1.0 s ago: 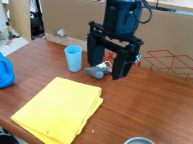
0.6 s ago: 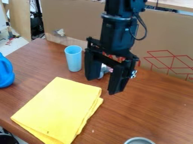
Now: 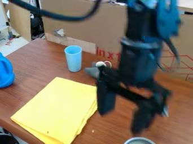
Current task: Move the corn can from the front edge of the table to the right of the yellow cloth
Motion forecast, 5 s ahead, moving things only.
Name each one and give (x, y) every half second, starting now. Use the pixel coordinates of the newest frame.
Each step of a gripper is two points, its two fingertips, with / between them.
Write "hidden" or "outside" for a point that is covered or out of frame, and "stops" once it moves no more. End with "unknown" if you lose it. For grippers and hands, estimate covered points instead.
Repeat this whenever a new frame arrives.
yellow and green corn can: (140, 143) hidden (140, 143) (140, 143) (142, 142) (150, 134) (152, 111) (158, 94) (160, 92) stops
black robot gripper: (106, 112)/(139, 132) outside outside outside outside outside (136, 109)/(161, 115) (141, 88)/(166, 94) (131, 72)/(156, 80) (89, 59)/(114, 70) (38, 48)/(59, 56)

